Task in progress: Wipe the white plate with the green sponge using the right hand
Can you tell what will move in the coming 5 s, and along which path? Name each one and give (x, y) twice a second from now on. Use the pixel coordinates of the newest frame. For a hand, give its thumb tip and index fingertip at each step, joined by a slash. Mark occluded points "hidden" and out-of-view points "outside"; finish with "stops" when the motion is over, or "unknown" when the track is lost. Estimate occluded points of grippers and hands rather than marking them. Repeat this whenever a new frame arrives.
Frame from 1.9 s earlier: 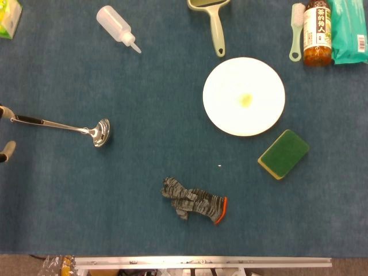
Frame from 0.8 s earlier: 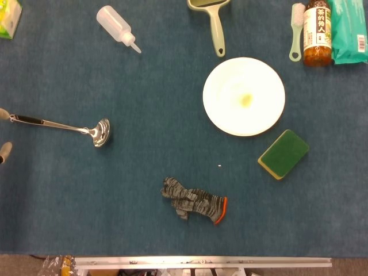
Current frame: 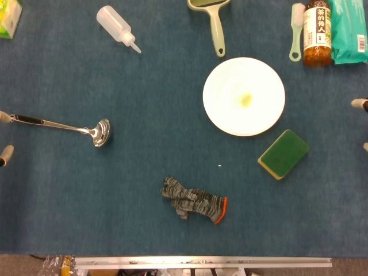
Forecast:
green and yellow sponge: (283, 154) (283, 154) (283, 154) (283, 154) (283, 154) (283, 154) (283, 154) (286, 155) (277, 152) (275, 128) (271, 106)
left robot hand: (11, 147)/(9, 119) (11, 148)/(10, 120) (9, 150)/(7, 122) (10, 151)/(7, 124) (11, 154)/(7, 126) (9, 154)/(5, 127) (8, 155)/(4, 128) (9, 155)/(5, 128) (9, 155)/(5, 128) (11, 154)/(7, 127) (6, 155)/(2, 128)
right robot hand: (365, 146)/(353, 103) (349, 150)/(332, 111) (331, 151)/(308, 115) (326, 153)/(295, 122) (318, 152)/(285, 123) (309, 157)/(274, 130) (304, 160)/(270, 135) (306, 160)/(275, 135) (297, 159)/(269, 132) (294, 135)/(267, 106) (290, 116)/(266, 85)

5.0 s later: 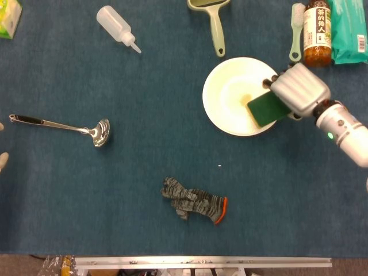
green and yellow sponge: (271, 106) (263, 93) (251, 95) (258, 90) (263, 88) (266, 89) (265, 90) (258, 91) (264, 90) (266, 87) (259, 91)
left robot hand: (6, 155)/(2, 128) (8, 155)/(3, 128) (5, 158)/(0, 131) (5, 157)/(0, 131) (5, 157)/(0, 131) (2, 158)/(0, 131) (1, 158)/(0, 132) (0, 160)/(0, 133) (0, 160)/(0, 134) (0, 159)/(0, 133) outside
right robot hand: (290, 116)/(266, 85) (282, 102)/(258, 72) (269, 102)/(243, 75) (275, 97)/(251, 69) (280, 94)/(256, 66) (283, 95)/(258, 67) (281, 96)/(257, 68) (274, 97)/(250, 70) (280, 96)/(256, 69) (282, 93)/(258, 65) (275, 96)/(251, 69)

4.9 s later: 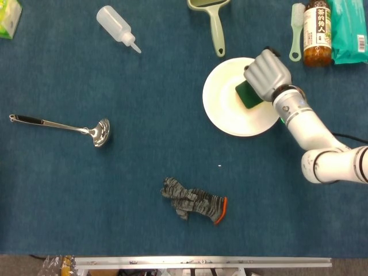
green and yellow sponge: (255, 91) (275, 90) (272, 86) (276, 86) (278, 87) (281, 95) (300, 117) (325, 137) (336, 143) stops
left robot hand: outside (0, 161)/(0, 135) (1, 160)/(0, 134) (0, 162)/(0, 135) (0, 162)/(0, 136) (1, 161)/(0, 134) (4, 159)/(0, 133) (6, 159)/(0, 132) (5, 159)/(0, 133) (8, 146)/(0, 111) (15, 131)/(10, 91)
right robot hand: (271, 97)/(247, 70) (292, 95)/(267, 68) (289, 92)/(265, 63) (293, 93)/(269, 64) (295, 94)/(271, 65) (300, 102)/(276, 71) (319, 124)/(296, 93) (344, 144)/(319, 112) (352, 149)/(325, 111) (357, 139)/(323, 91) outside

